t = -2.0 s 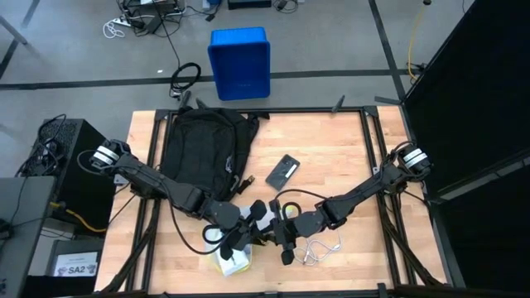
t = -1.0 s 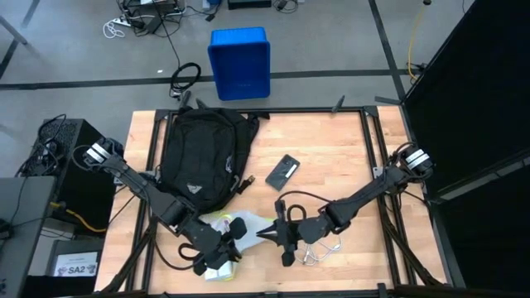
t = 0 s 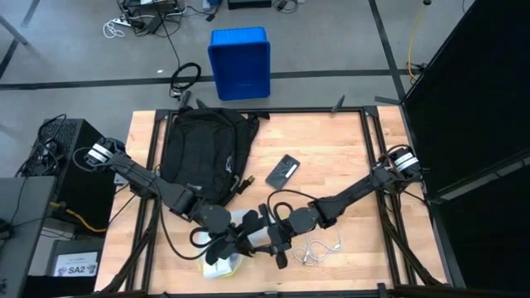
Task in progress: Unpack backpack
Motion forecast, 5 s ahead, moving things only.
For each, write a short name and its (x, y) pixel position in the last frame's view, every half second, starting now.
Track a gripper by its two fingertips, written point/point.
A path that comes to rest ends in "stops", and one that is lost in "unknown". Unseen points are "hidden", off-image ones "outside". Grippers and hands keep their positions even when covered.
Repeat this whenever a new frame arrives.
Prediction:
translucent pouch with yellow zipper: (237, 238) (236, 238) (235, 238) (233, 234) (231, 225) (231, 223) (231, 221) (232, 221) (236, 223) (243, 228) (245, 233)
left gripper: (253, 254)/(251, 257) (255, 254)/(252, 257) (257, 254)/(253, 257) (255, 251)/(253, 256) (250, 242)/(248, 252) (245, 229)/(246, 238) (244, 222)/(247, 231) (247, 226)/(252, 236) (245, 231)/(249, 238) (239, 237)/(240, 238) (233, 236)/(233, 238)
right gripper: (243, 238)/(248, 250) (244, 239)/(248, 247) (245, 240)/(248, 245) (245, 235)/(247, 238) (243, 220)/(244, 223) (244, 220)/(245, 223) (245, 219)/(246, 223) (245, 219)/(246, 223) (246, 221)/(247, 225) (248, 228)/(249, 231) (251, 237)/(252, 239)

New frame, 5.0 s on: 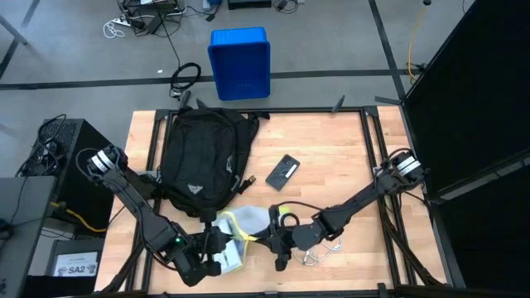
translucent pouch with yellow zipper: (245, 233) (245, 238) (246, 239) (247, 239) (247, 239) (247, 239) (245, 237) (240, 230) (236, 225) (237, 220) (238, 220)
left gripper: (233, 236)/(233, 238) (219, 242)/(219, 244) (227, 238)/(227, 240) (230, 237)/(230, 239) (230, 237)/(230, 239) (230, 238)/(230, 241) (225, 241)/(225, 243) (216, 227)/(216, 230) (209, 213)/(209, 216) (211, 207)/(211, 210) (203, 210)/(203, 212)
right gripper: (251, 237)/(252, 239) (258, 245)/(258, 248) (250, 249)/(253, 259) (240, 247)/(244, 260) (240, 247)/(243, 257) (241, 249)/(243, 255) (246, 248)/(246, 250) (256, 232)/(257, 235) (265, 217)/(265, 220) (270, 212)/(270, 215) (284, 209)/(284, 213)

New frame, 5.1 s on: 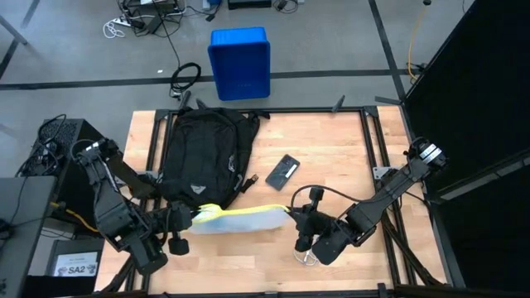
translucent pouch with yellow zipper: (238, 220) (239, 220) (240, 220) (248, 218) (252, 213) (253, 207) (253, 204) (269, 184) (271, 178) (273, 181) (275, 183)
left gripper: (200, 210)/(200, 213) (207, 208)/(207, 211) (213, 206)/(213, 209) (225, 205)/(225, 207) (231, 203)/(231, 205) (222, 202)/(225, 206) (205, 199)/(213, 207) (191, 193)/(208, 204) (184, 192)/(204, 199) (188, 187)/(207, 195) (195, 184)/(210, 191)
right gripper: (287, 208)/(287, 213) (270, 205)/(270, 218) (253, 203)/(253, 223) (238, 200)/(238, 218) (237, 200)/(238, 212) (246, 197)/(247, 201) (259, 193)/(259, 196) (273, 173)/(274, 177) (279, 169)/(279, 173) (280, 173)/(280, 176) (281, 176)/(281, 179)

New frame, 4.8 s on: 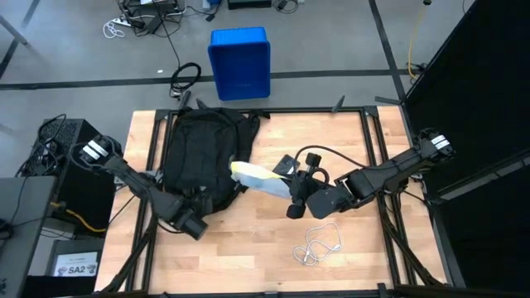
translucent pouch with yellow zipper: (274, 184) (276, 183) (278, 183) (278, 185) (278, 185) (277, 185) (277, 184) (276, 192) (278, 214) (277, 231) (273, 240)
black backpack: (206, 161) (206, 161) (206, 161) (206, 162) (206, 165) (206, 165) (211, 162) (220, 169) (232, 177) (239, 178) (242, 175)
left gripper: (192, 184)/(210, 191) (198, 184)/(210, 190) (202, 185)/(208, 188) (202, 186)/(204, 187) (199, 188)/(201, 190) (196, 188)/(199, 190) (202, 185)/(205, 186) (215, 181)/(217, 184) (226, 175)/(228, 178) (231, 172)/(234, 174) (234, 170)/(237, 172)
right gripper: (281, 175)/(281, 179) (281, 177)/(281, 180) (282, 178)/(282, 181) (282, 179)/(282, 182) (282, 180)/(282, 183) (282, 181)/(282, 183) (282, 180)/(282, 182) (278, 189)/(278, 192) (277, 214)/(277, 218) (277, 230)/(278, 234) (275, 235)/(276, 239)

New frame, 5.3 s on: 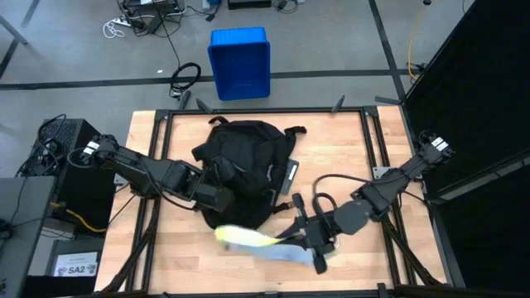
translucent pouch with yellow zipper: (270, 246) (252, 230) (241, 215) (252, 206) (248, 208) (250, 193) (267, 182) (270, 191) (270, 203) (272, 213) (270, 209)
black backpack: (244, 174) (246, 175) (247, 174) (243, 169) (235, 171) (245, 159) (247, 158) (242, 164) (236, 170) stops
left gripper: (236, 169)/(238, 171) (238, 168)/(241, 170) (240, 166)/(242, 168) (237, 163)/(239, 165) (234, 164)/(237, 166) (236, 159)/(238, 160) (235, 158)/(238, 160) (234, 163)/(236, 164) (232, 168)/(234, 169) stops
right gripper: (274, 238)/(276, 243) (254, 218)/(256, 221) (240, 198)/(241, 201) (246, 183)/(247, 187) (241, 184)/(242, 187) (249, 173)/(251, 176) (254, 165)/(257, 166) (257, 169)/(265, 168) (263, 180)/(276, 176) (277, 210)/(290, 203) (262, 229)/(270, 224)

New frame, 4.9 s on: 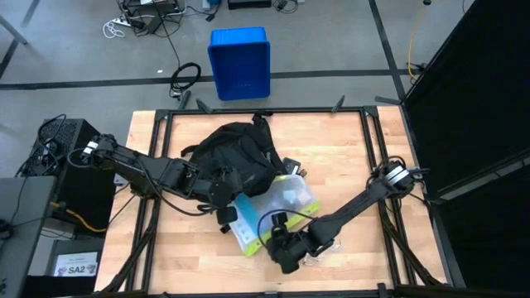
translucent pouch with yellow zipper: (272, 213) (264, 196) (267, 199) (263, 222) (264, 222) (256, 215) (245, 206) (246, 208) (248, 207) (255, 202) (258, 198)
black backpack: (235, 174) (239, 172) (242, 176) (254, 185) (254, 184) (250, 180) (230, 178) (227, 183) (229, 183) (234, 179) (242, 173)
right gripper: (266, 234)/(275, 228) (248, 211)/(254, 208) (253, 197)/(258, 195) (288, 221)/(294, 218) (295, 238)/(300, 235) (272, 225)/(277, 222) (259, 202)/(264, 200) (259, 212)/(264, 208) (245, 228)/(250, 225) (230, 219)/(235, 215) (226, 209)/(231, 206)

